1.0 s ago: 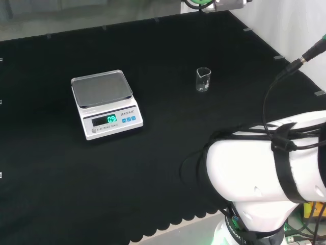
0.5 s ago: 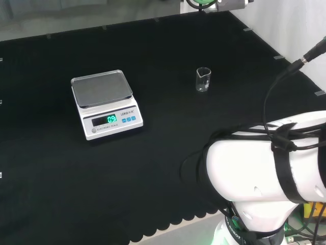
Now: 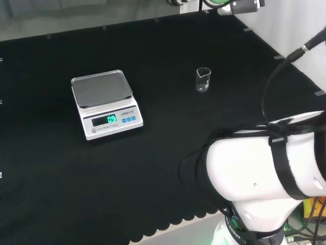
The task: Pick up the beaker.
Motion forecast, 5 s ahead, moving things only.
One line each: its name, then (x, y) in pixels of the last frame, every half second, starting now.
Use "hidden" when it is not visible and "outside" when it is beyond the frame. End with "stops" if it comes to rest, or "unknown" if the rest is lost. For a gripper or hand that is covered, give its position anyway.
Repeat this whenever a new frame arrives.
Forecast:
robot's hand: outside outside (173, 8) (184, 14) (195, 20) (204, 34) (203, 46) (198, 55) (197, 63) (194, 72) (196, 76)

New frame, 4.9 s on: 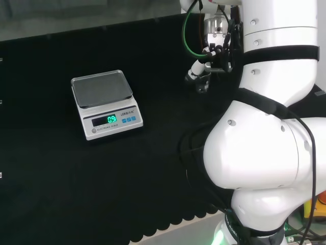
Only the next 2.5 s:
small clear glass beaker: (203, 81) (203, 83) (201, 82) (200, 77) (193, 61) (184, 55)
robot's hand: (195, 75) (199, 78) (198, 78) (197, 73) (190, 54) (179, 50)

